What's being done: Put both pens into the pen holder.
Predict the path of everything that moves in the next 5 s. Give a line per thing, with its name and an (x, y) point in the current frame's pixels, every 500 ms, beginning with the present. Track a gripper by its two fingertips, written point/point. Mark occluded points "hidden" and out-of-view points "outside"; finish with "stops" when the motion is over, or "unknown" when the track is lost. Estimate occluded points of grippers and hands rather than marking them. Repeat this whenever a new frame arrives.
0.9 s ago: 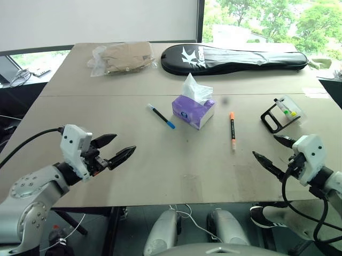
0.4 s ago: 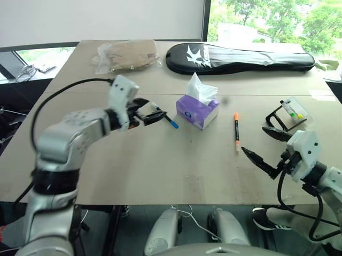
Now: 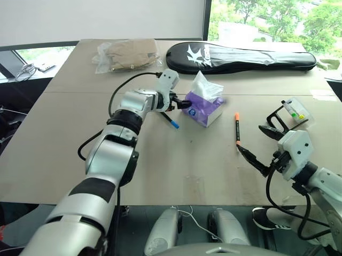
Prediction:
purple tissue pack: (204, 106) (213, 100) (132, 88) (86, 121) (76, 129) (67, 131) (65, 131) (66, 130) stops
black pen with blue cap: (165, 116) (164, 115) (152, 119) (159, 118) (159, 119) (154, 120) (153, 120) (154, 120) stops
black pen with orange cap: (237, 133) (235, 132) (226, 130) (234, 132) (234, 132) (232, 131) (235, 129) (248, 113) (276, 82) (285, 81) (289, 94)
left gripper: (188, 100)/(192, 103) (195, 92)/(197, 94) (110, 88)/(112, 92) (67, 128)/(70, 131) (97, 115)/(112, 121) (140, 120)/(153, 133) (155, 128)/(167, 147) (173, 126)/(184, 148) (201, 102)/(212, 123) (203, 106)/(213, 128) (189, 106)/(201, 125)
right gripper: (236, 144)/(258, 126) (235, 142)/(260, 125) (226, 133)/(249, 115) (221, 137)/(239, 119) (225, 131)/(241, 118) (226, 116)/(239, 111) (229, 115)/(237, 113) (243, 104)/(247, 102) (271, 76)/(278, 74) (279, 74)/(286, 72) (277, 86)/(297, 75)

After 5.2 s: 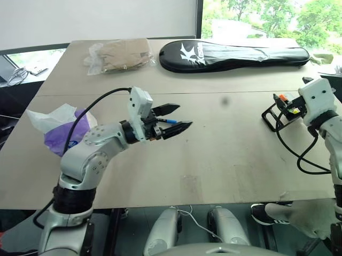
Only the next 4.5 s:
black pen with blue cap: (156, 119) (158, 119) (154, 125) (174, 124) (196, 122) (248, 100) (300, 81) (296, 91) (293, 101) (292, 107)
left gripper: (180, 106)/(193, 122) (164, 110)/(167, 126) (163, 122)/(165, 126) (183, 119)/(183, 123) (204, 116)/(203, 121) (207, 107)/(211, 118) (211, 99)/(220, 115) (215, 101)/(225, 116) (218, 102)/(229, 117) (218, 103)/(230, 118)
right gripper: (273, 94)/(303, 78) (240, 135)/(259, 112) (222, 138)/(243, 120) (205, 125)/(218, 115) (194, 115)/(198, 111) (247, 92)/(250, 89) (298, 72)/(302, 70) (290, 84)/(296, 82) (283, 96)/(290, 93) (269, 105)/(293, 92)

